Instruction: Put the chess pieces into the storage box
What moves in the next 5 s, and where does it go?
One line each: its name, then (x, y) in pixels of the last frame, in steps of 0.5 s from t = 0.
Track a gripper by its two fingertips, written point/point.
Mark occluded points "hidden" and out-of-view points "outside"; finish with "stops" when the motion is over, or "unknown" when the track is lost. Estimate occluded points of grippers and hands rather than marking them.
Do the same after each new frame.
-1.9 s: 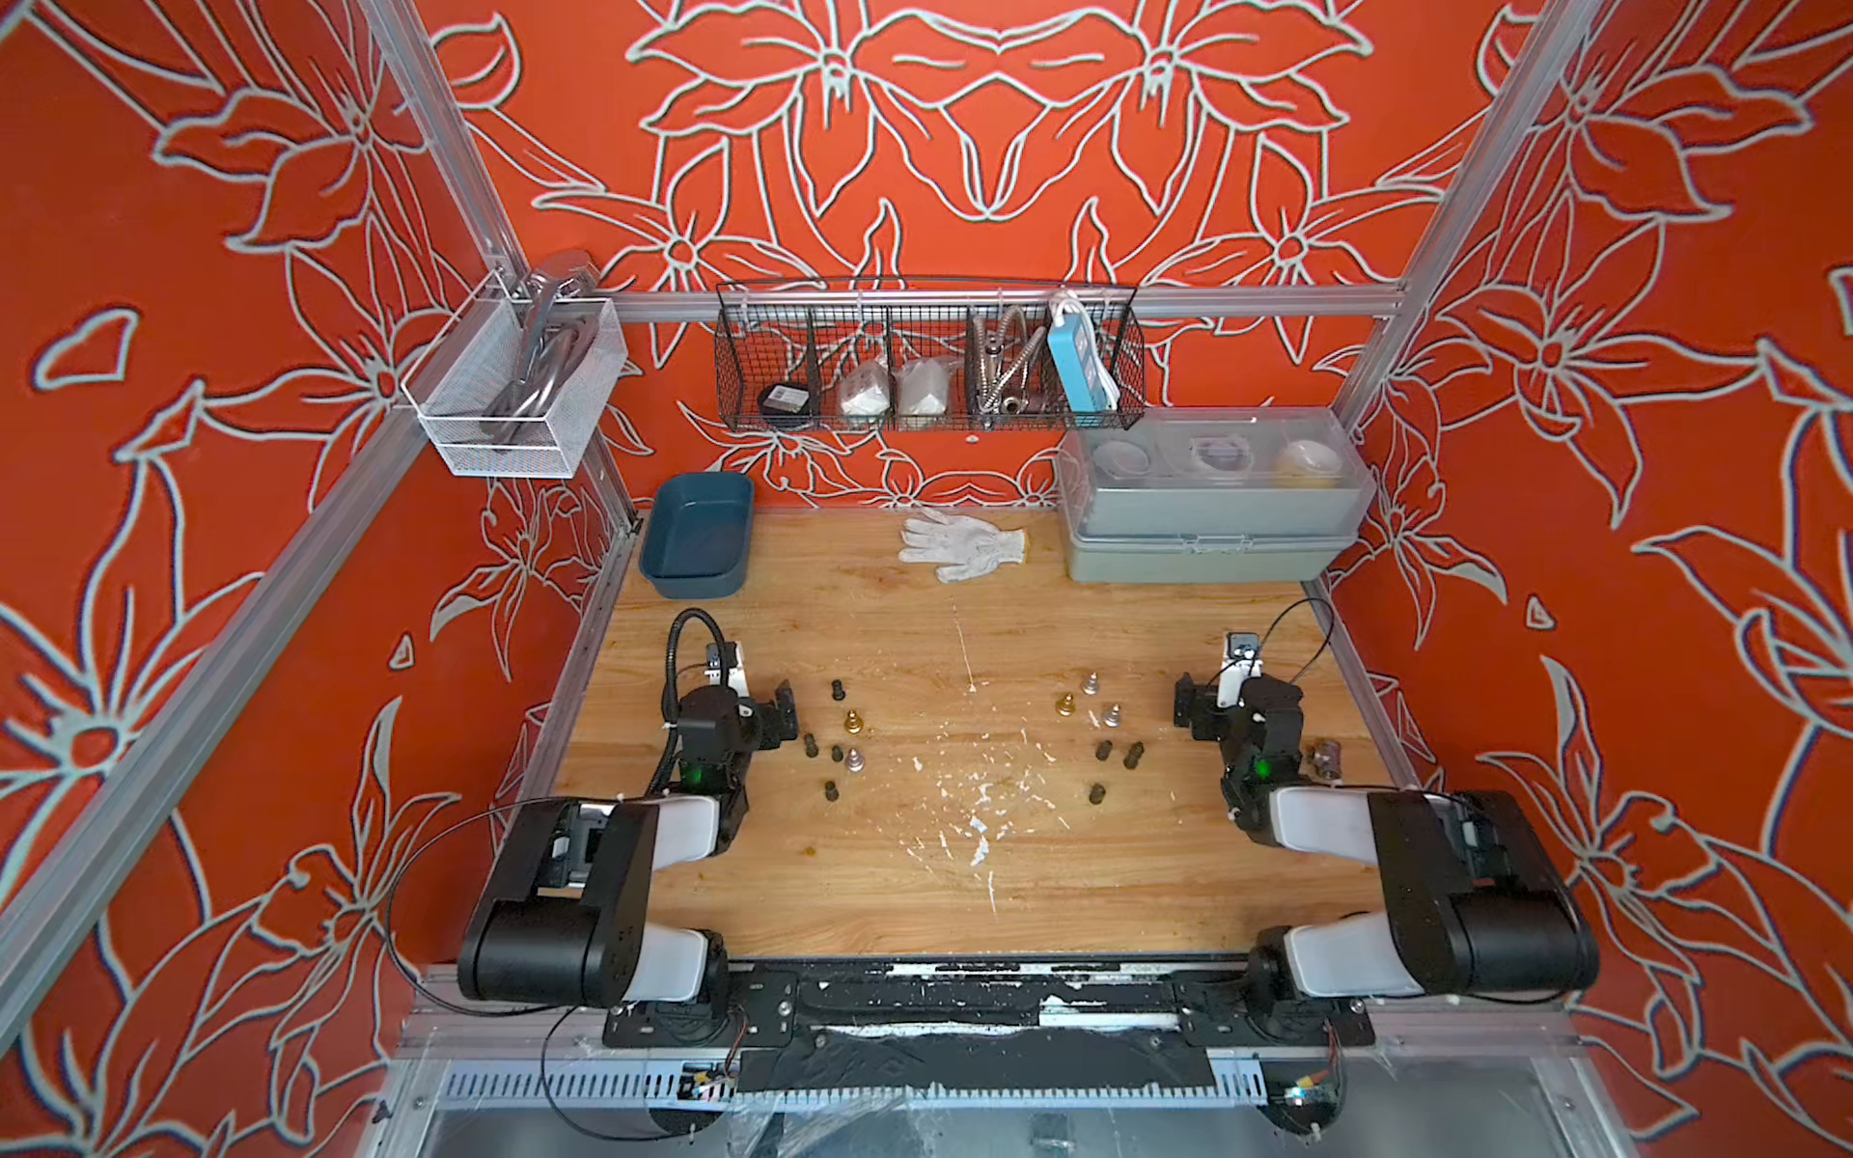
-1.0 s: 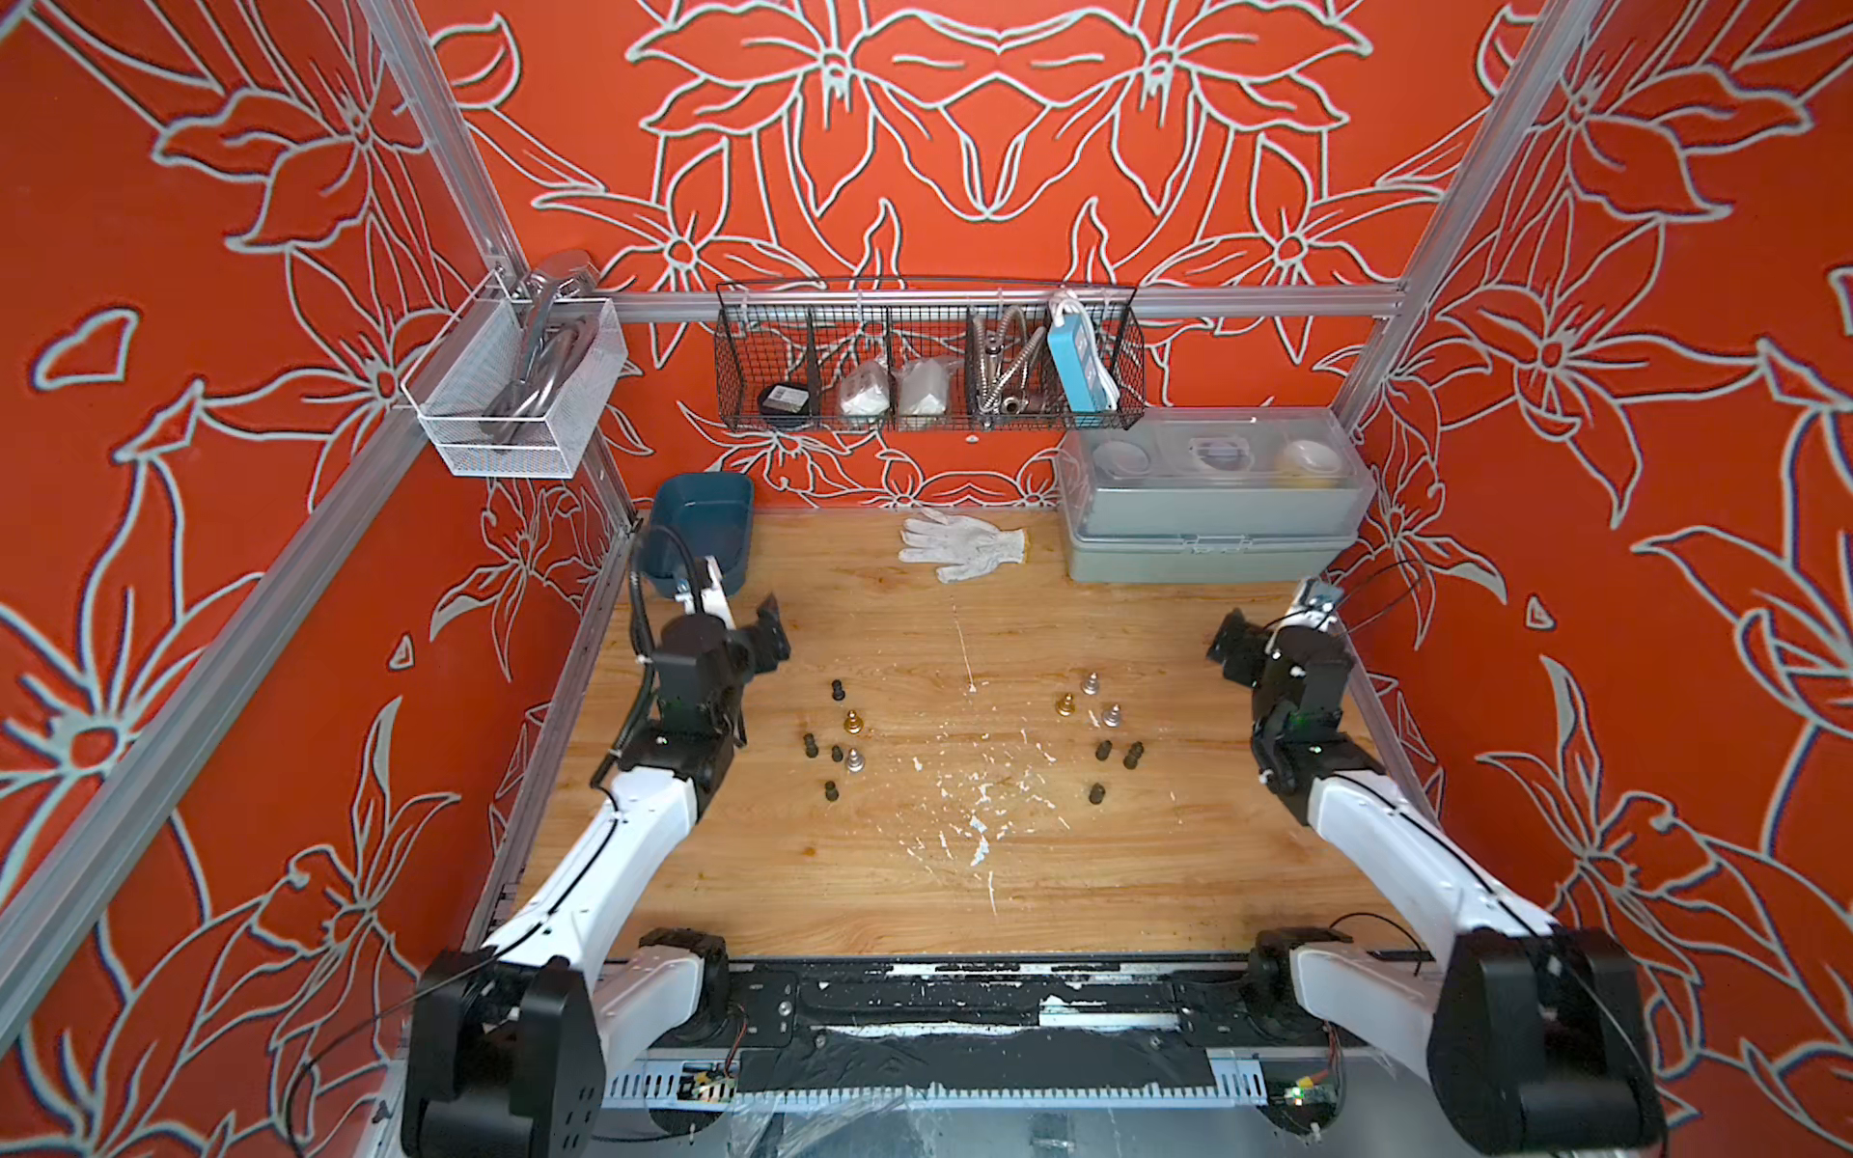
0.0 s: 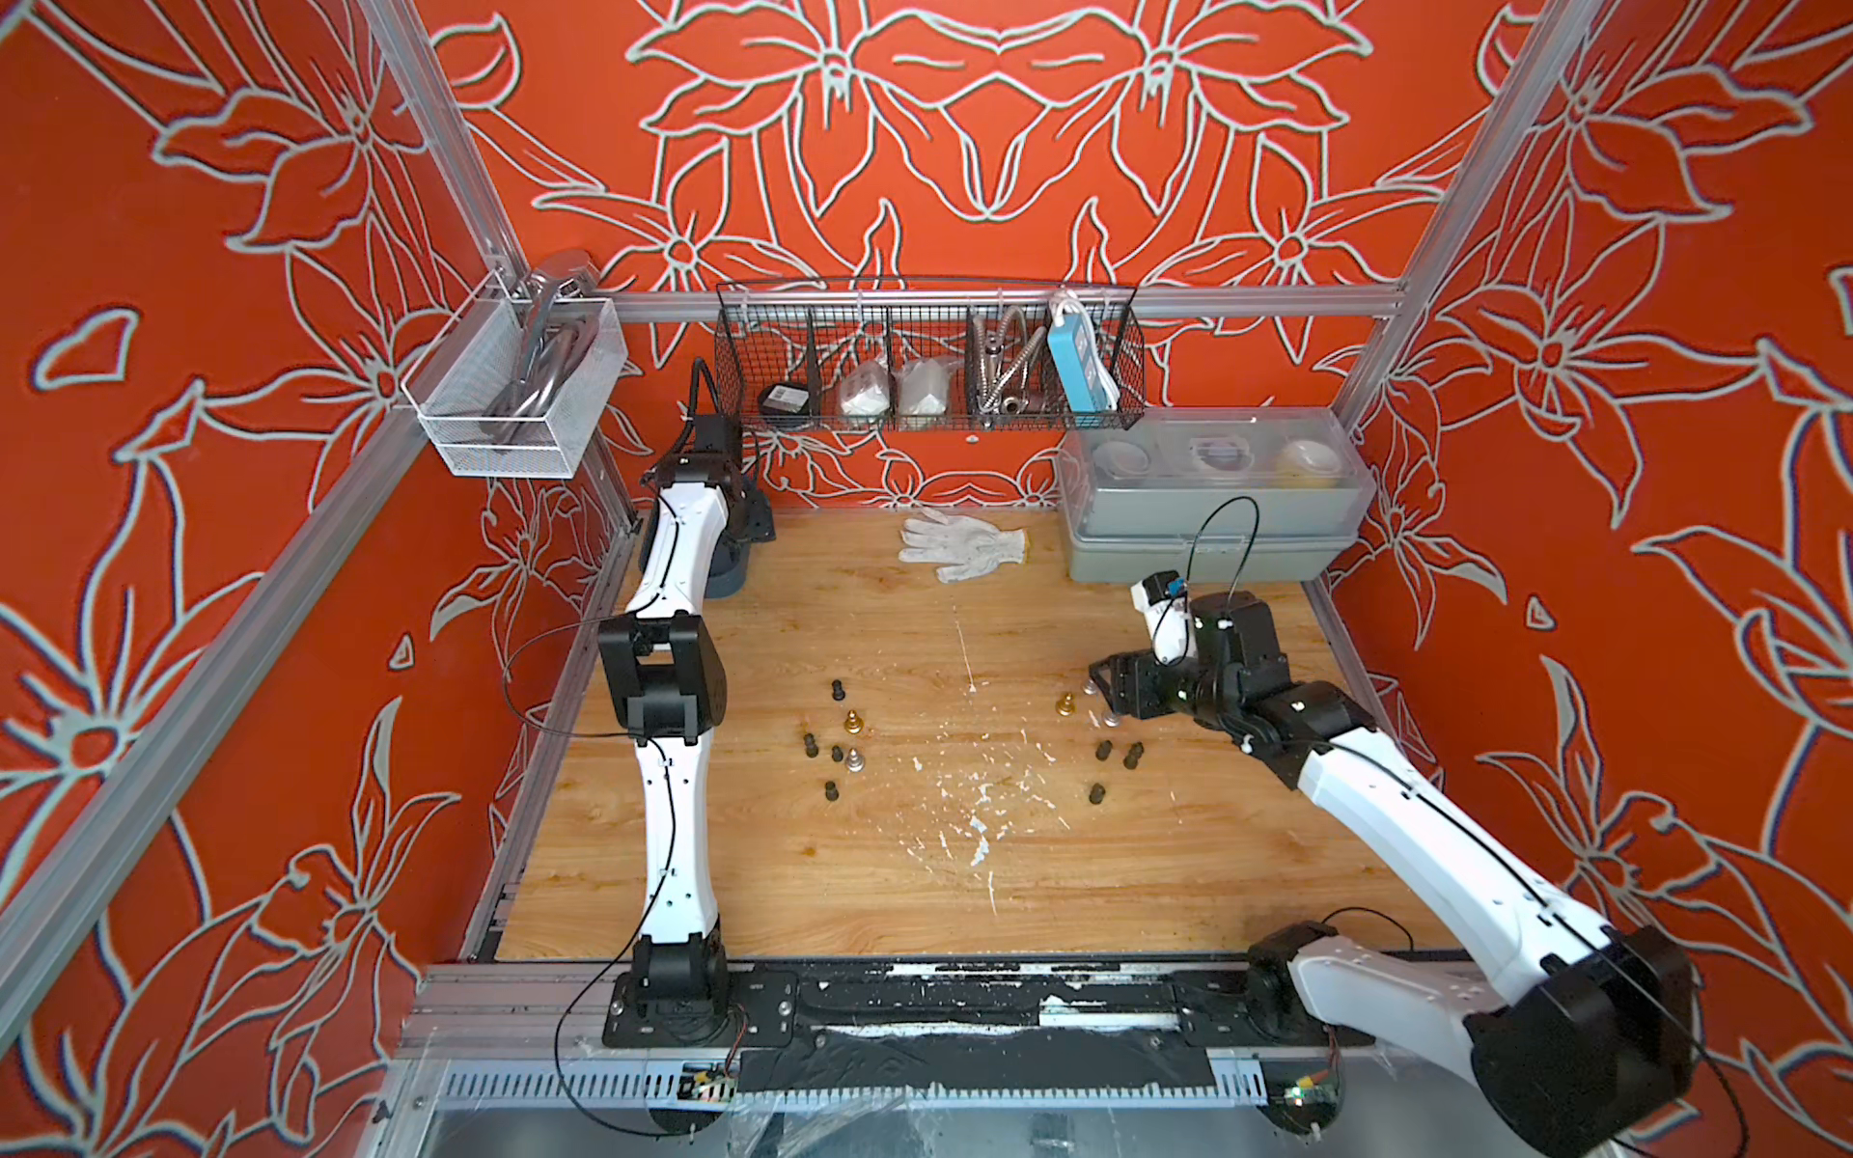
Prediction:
teal storage box: (698, 536) (692, 538) (680, 553) (708, 579) (783, 573) (843, 562) (946, 639) (963, 683) stops
robot's left gripper: (717, 538)/(761, 530) (730, 561)/(757, 558) (745, 560)/(747, 560) (763, 587)/(765, 586) (808, 562)/(809, 562) (891, 574)/(892, 574) (998, 663)/(1000, 664) (995, 701)/(996, 702) (991, 699)/(1022, 706) (846, 670)/(892, 667) (795, 749)/(839, 742)
robot's right gripper: (1091, 670)/(1139, 660) (1083, 667)/(1129, 656) (1079, 667)/(1124, 657) (1085, 665)/(1130, 656) (1096, 666)/(1143, 658) (1104, 662)/(1153, 655) (1127, 665)/(1180, 660) (1127, 678)/(1180, 675) (1121, 684)/(1176, 681) (1079, 671)/(1128, 667) (1014, 664)/(1053, 656)

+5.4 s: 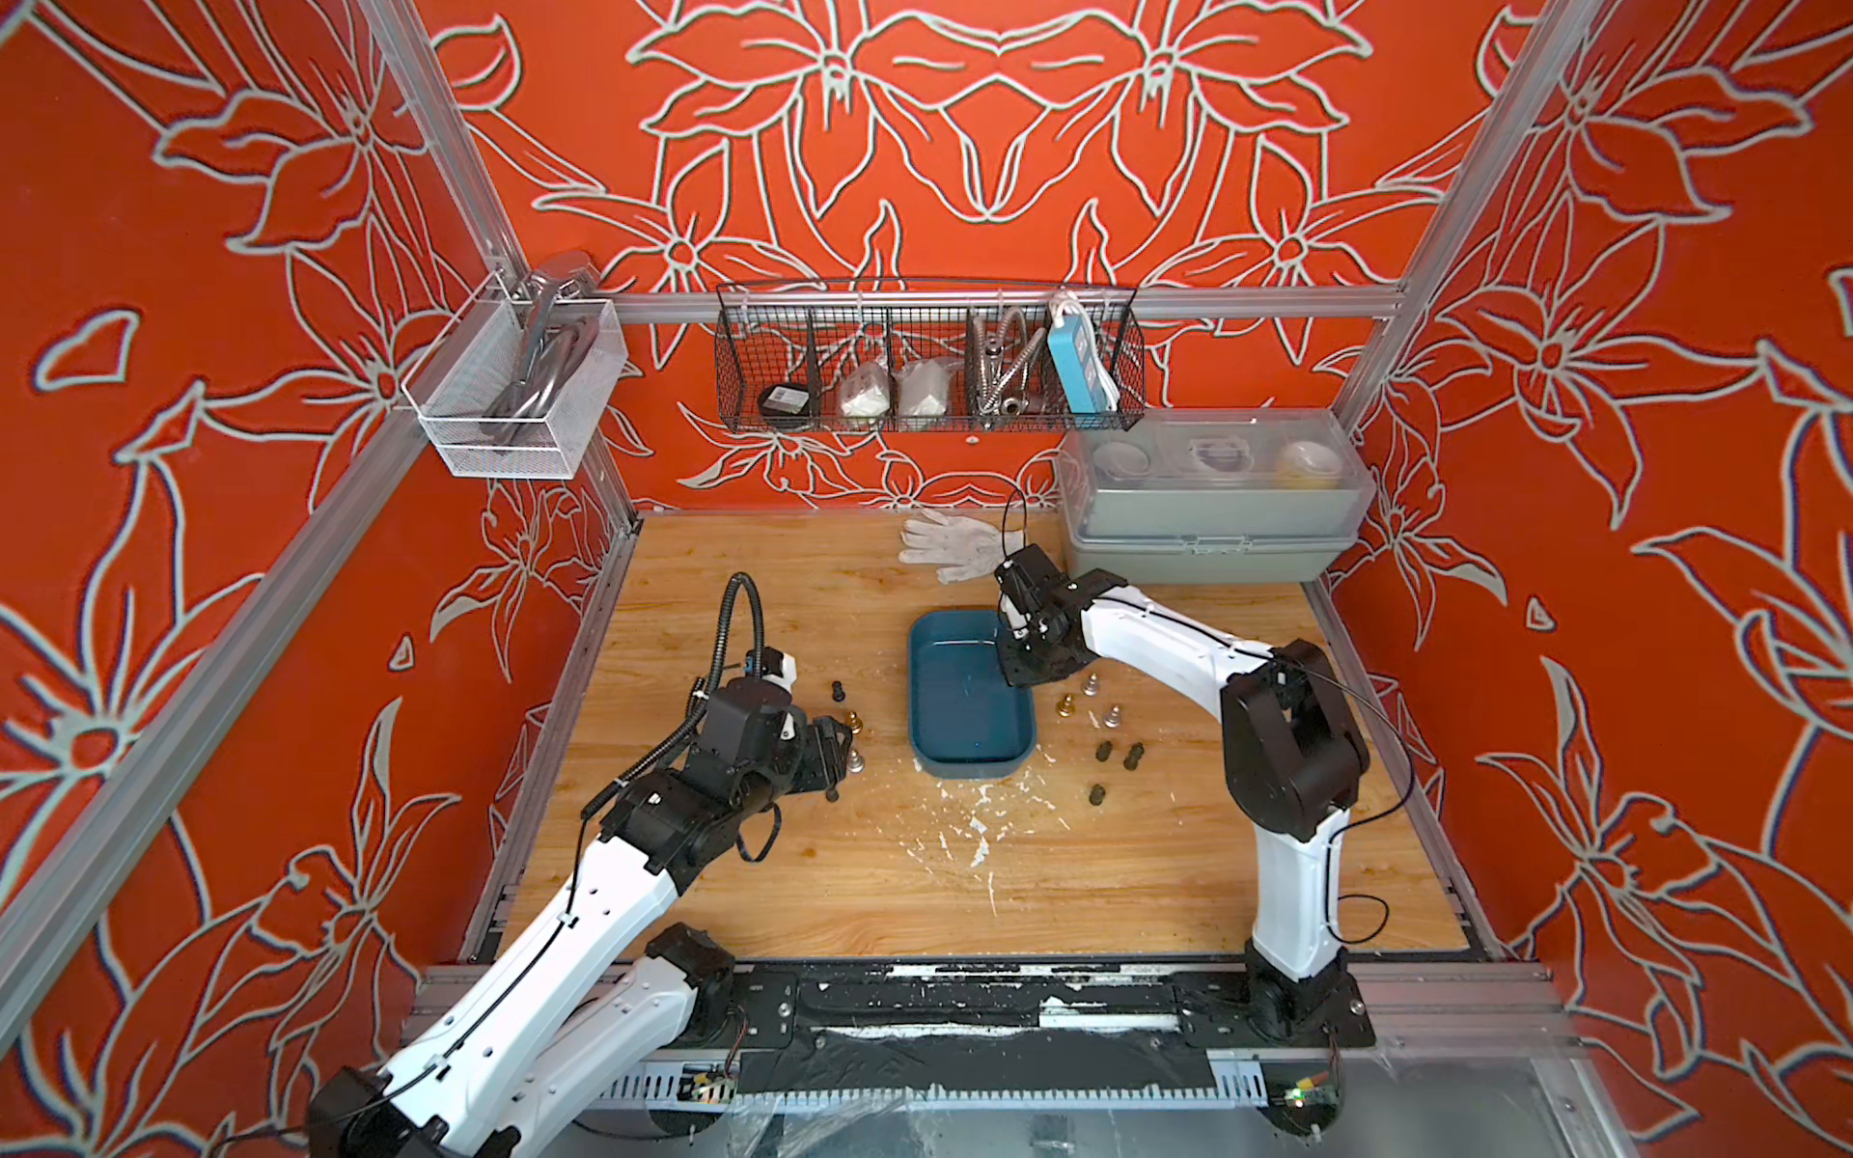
robot's left gripper: (805, 739)/(848, 732) (807, 743)/(849, 735) (811, 740)/(853, 733) (811, 739)/(854, 732) (819, 645)/(852, 634) (824, 658)/(849, 652) (825, 669)/(847, 666) stops
robot's right gripper: (1013, 675)/(1028, 672) (1023, 686)/(1028, 685) (1034, 703)/(1039, 704) (1025, 700)/(1048, 702) (1049, 670)/(1082, 666) (1025, 717)/(1054, 700) stops

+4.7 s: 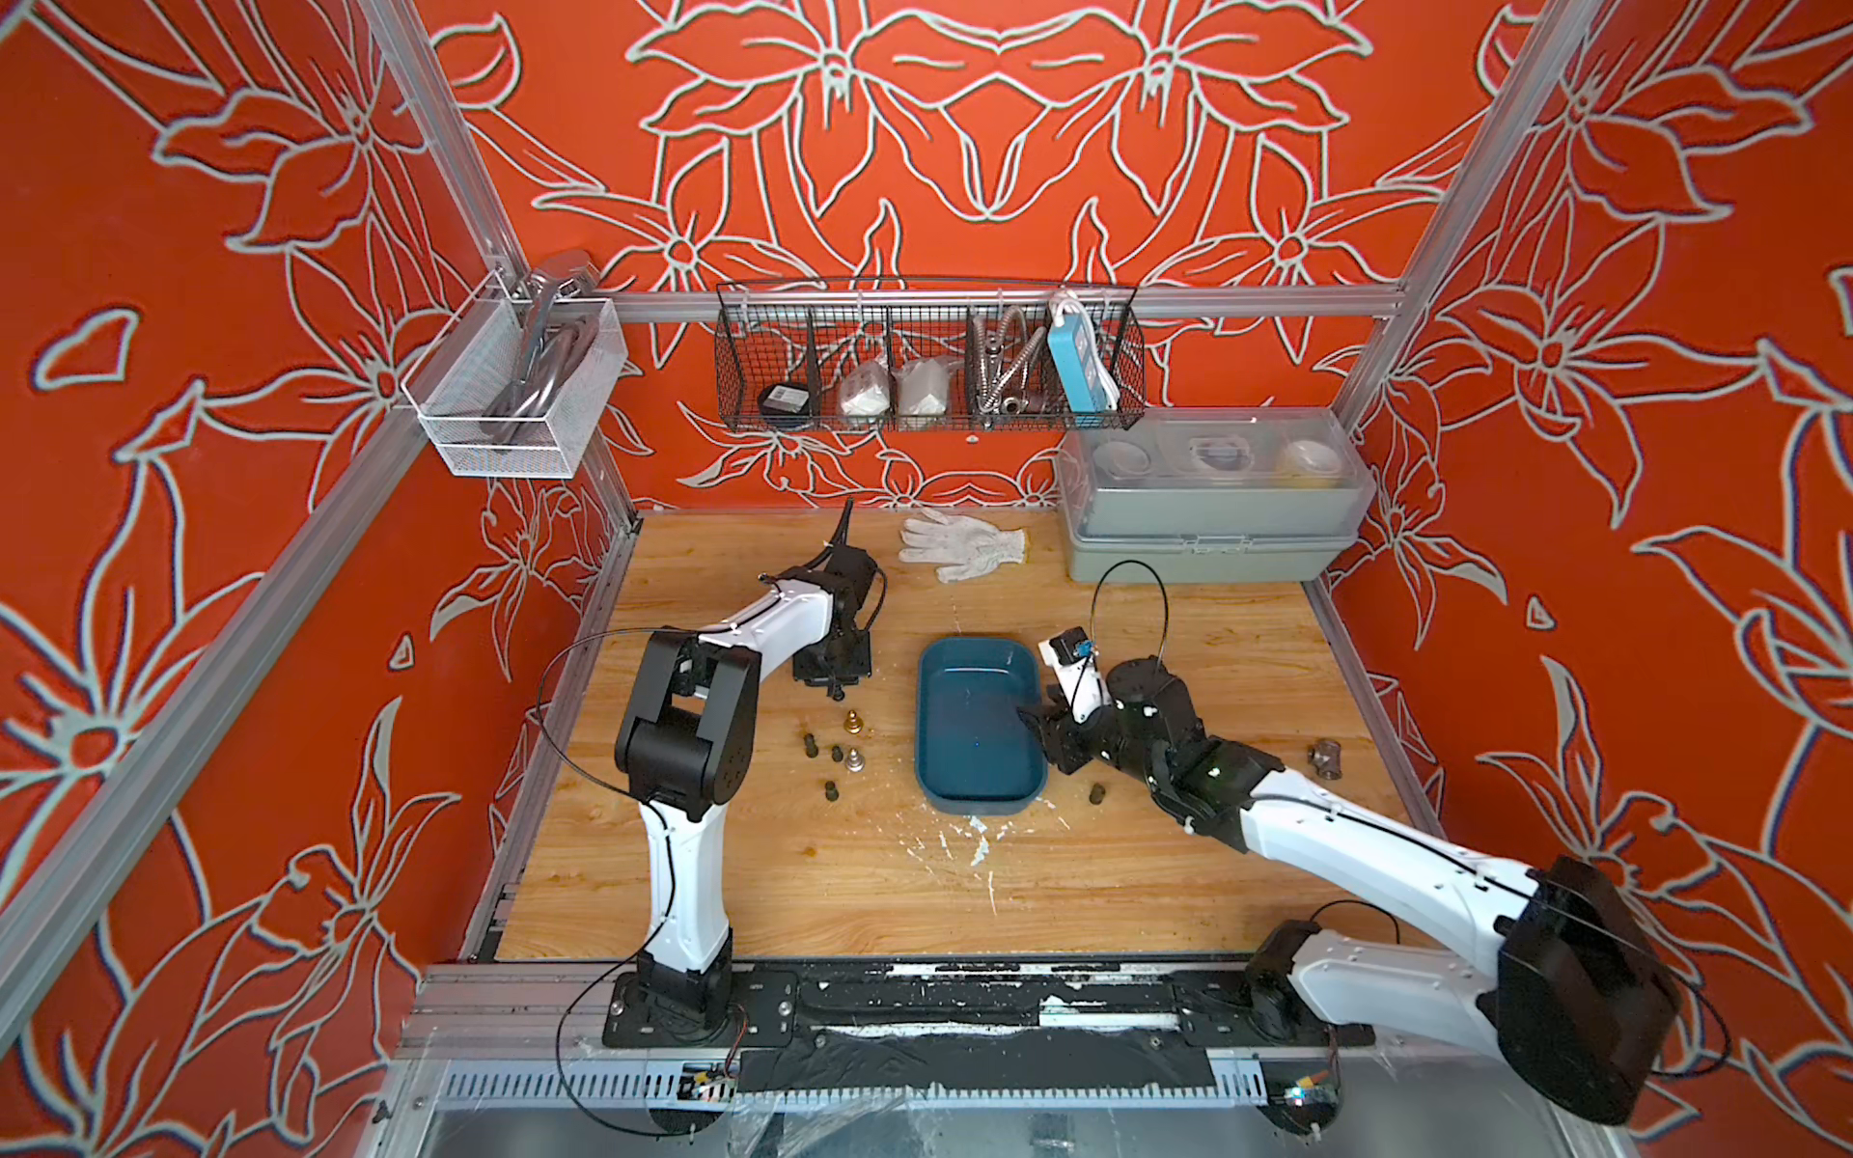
black chess piece: (837, 689) (837, 689) (837, 689) (837, 689) (837, 689) (875, 677) (908, 676) (938, 677) stops
robot's left gripper: (829, 680)/(844, 679) (834, 681)/(845, 680) (831, 687)/(842, 686) (831, 686)/(841, 686) (834, 685)/(842, 685) (879, 642)/(887, 642) (938, 648)/(946, 649) (951, 657)/(958, 659) stops

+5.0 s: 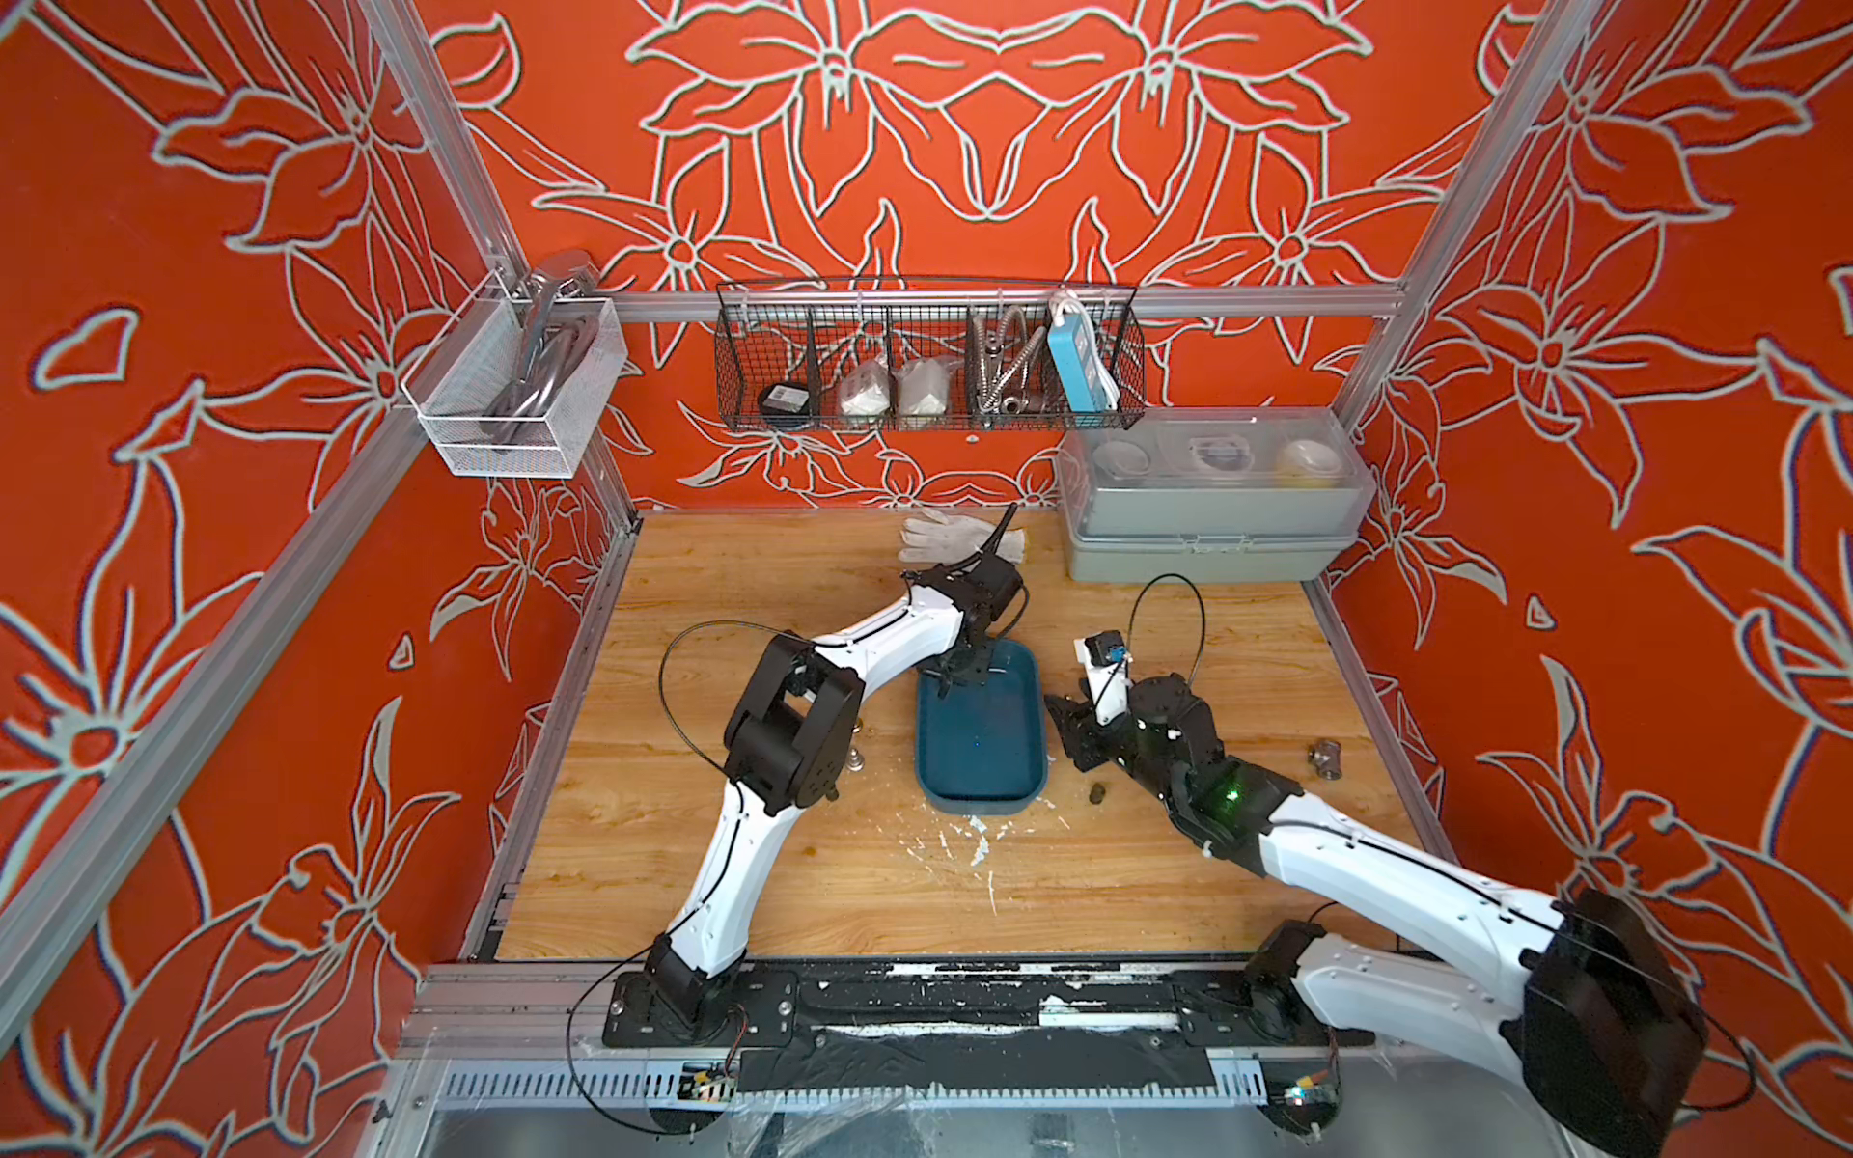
robot's left gripper: (946, 669)/(955, 671) (944, 672)/(956, 675) (939, 670)/(964, 676) (938, 644)/(971, 651) (855, 687)/(883, 687) (836, 709)/(863, 707) (845, 710)/(867, 709) (846, 710)/(864, 709) (848, 712)/(859, 712) (850, 711)/(856, 710) (856, 696)/(862, 696)
robot's right gripper: (1046, 697)/(1079, 684) (1047, 698)/(1080, 684) (1047, 698)/(1081, 684) (1047, 699)/(1081, 684) (1033, 711)/(1065, 693) (1017, 730)/(1046, 708) (1017, 730)/(1046, 706) (1017, 729)/(1046, 706) (1017, 729)/(1046, 706) (1018, 728)/(1047, 706) (1024, 721)/(1060, 697)

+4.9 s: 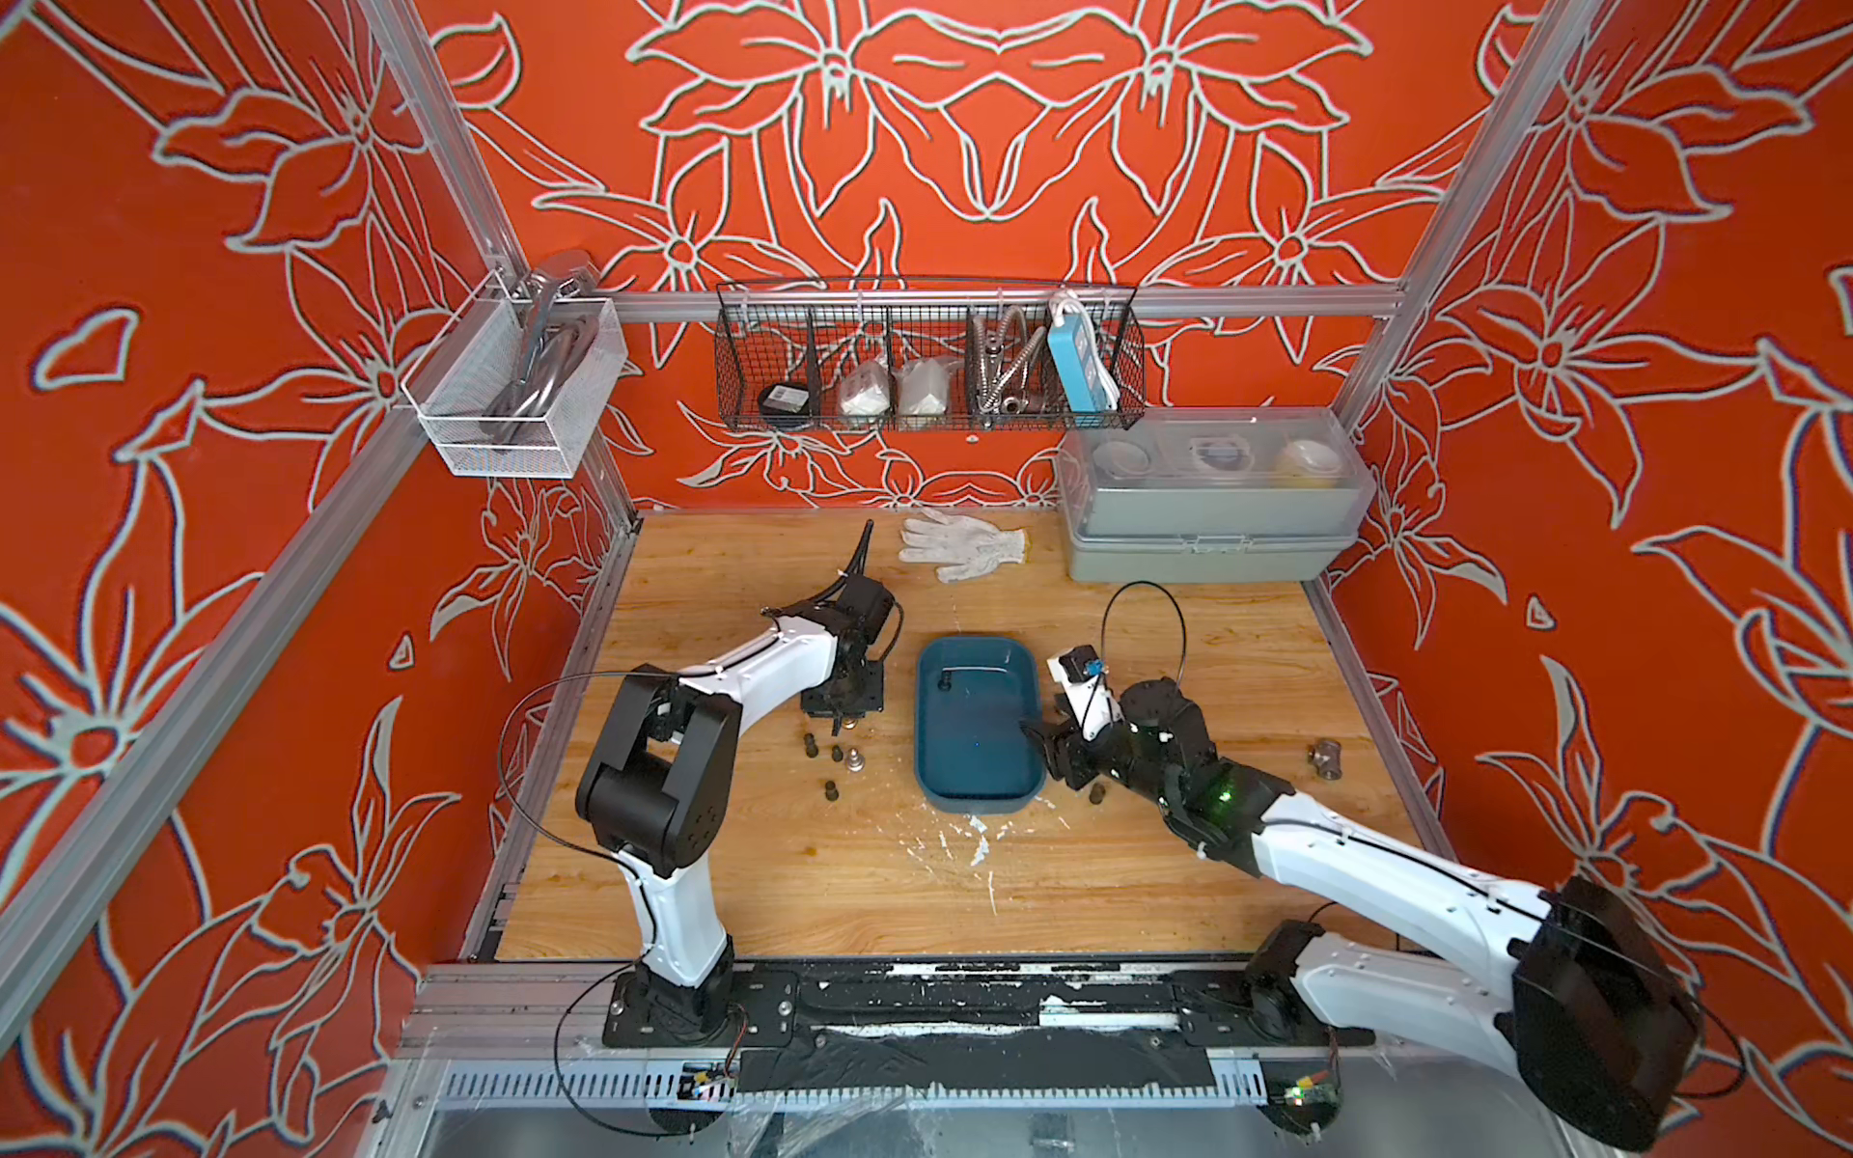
gold chess piece: (851, 721) (912, 677) (961, 677) stops
robot's left gripper: (848, 707)/(854, 707) (934, 637)/(940, 637) (964, 661)/(969, 661) (974, 659)/(980, 660) (974, 666)/(979, 668) (972, 671)/(979, 673) (966, 670)/(986, 675) (971, 646)/(1000, 653) (926, 688)/(964, 696) (877, 763)/(919, 778) (880, 788)/(921, 803)
robot's right gripper: (1022, 724)/(1056, 700) (1047, 702)/(1090, 682) (1056, 699)/(1101, 681) (1055, 697)/(1101, 679) (1055, 699)/(1100, 680) (1056, 699)/(1101, 681) (1057, 700)/(1102, 682) (1065, 697)/(1111, 681) (1117, 618)/(1165, 622) (1115, 692)/(1148, 690) (1129, 725)/(1161, 722)

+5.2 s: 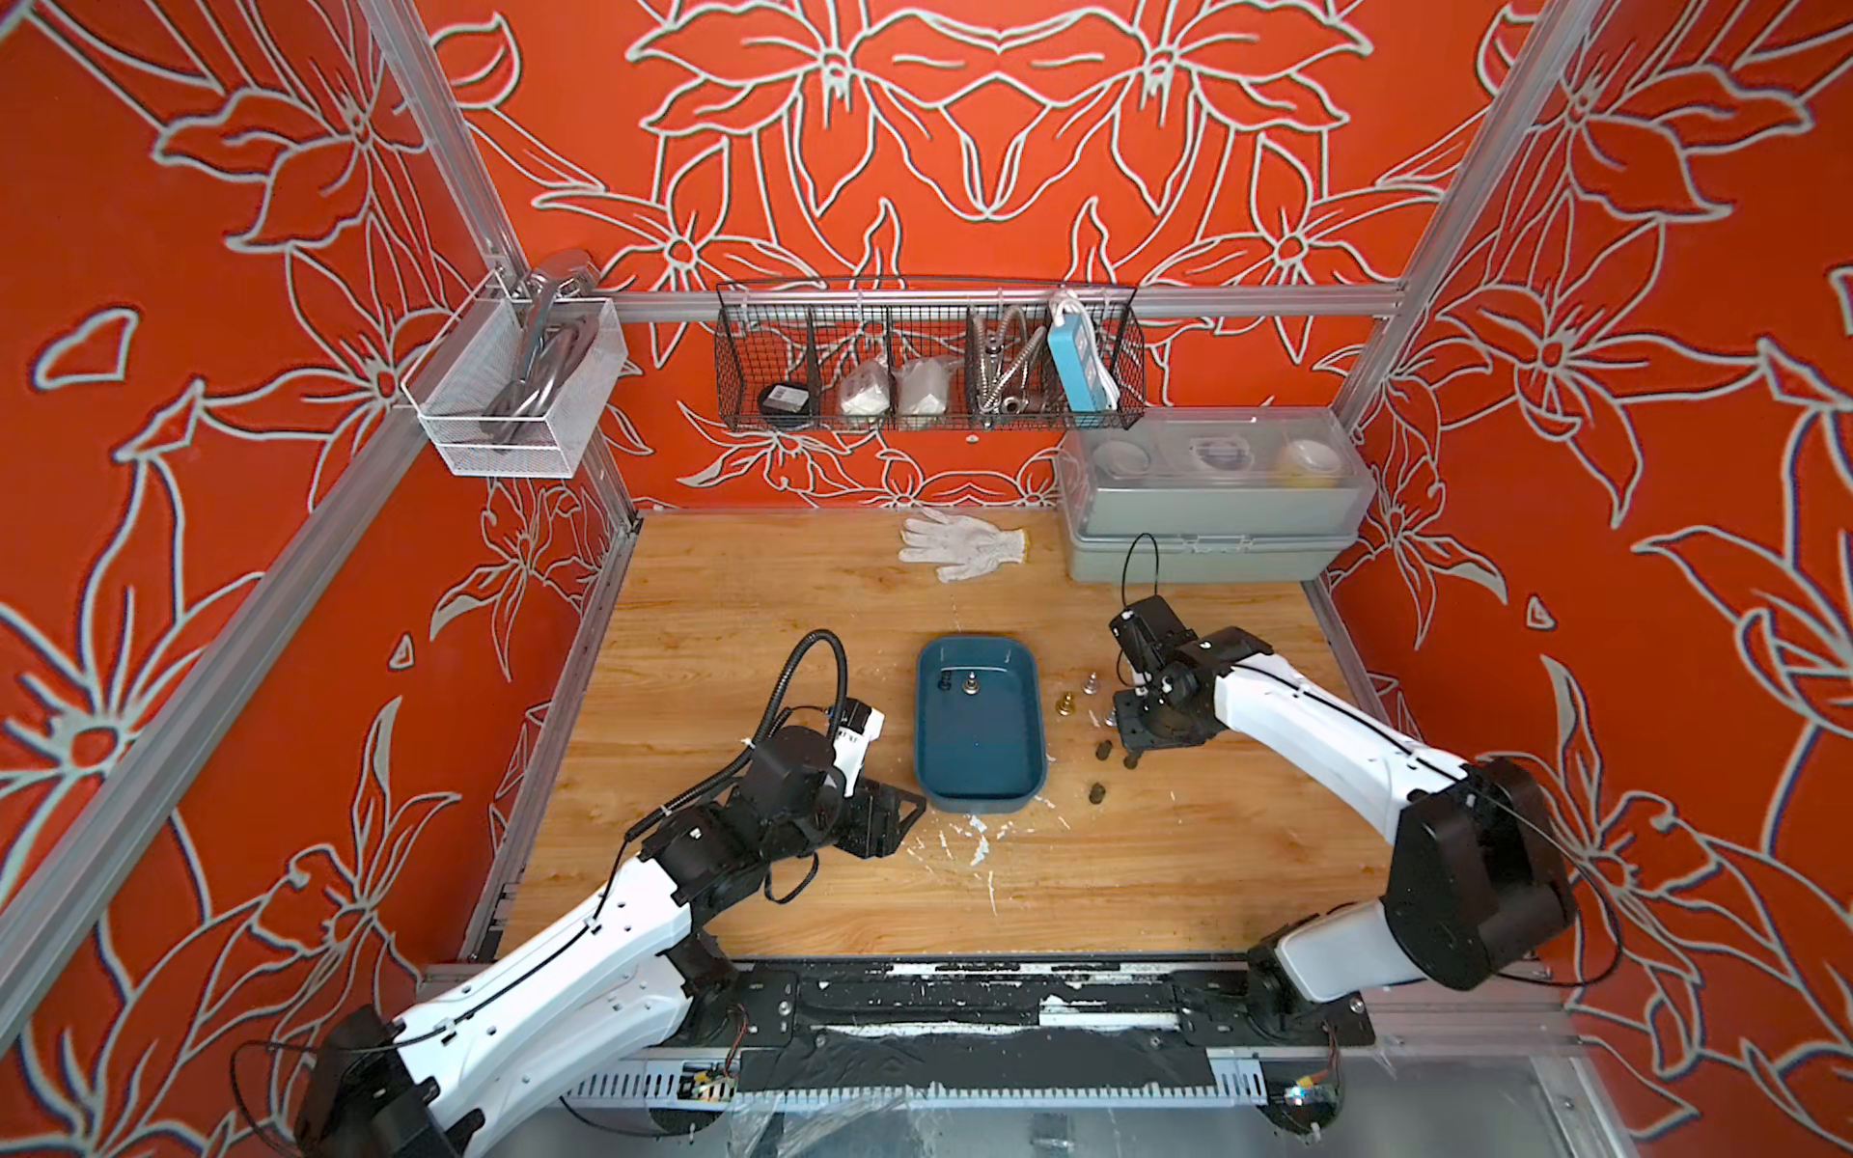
black chess piece: (1132, 756) (1132, 756) (1132, 756) (1132, 756) (1132, 753) (1092, 725) (1050, 695) (1007, 665) (991, 668) (982, 671) (976, 677)
robot's right gripper: (1132, 736)/(1166, 733) (1126, 746)/(1154, 744) (1123, 747)/(1141, 745) (1124, 746)/(1137, 745) (1127, 743)/(1139, 742) (1131, 704)/(1144, 703) (1049, 662)/(1061, 659) (1005, 652)/(1015, 648) (999, 659)/(1009, 655) stops

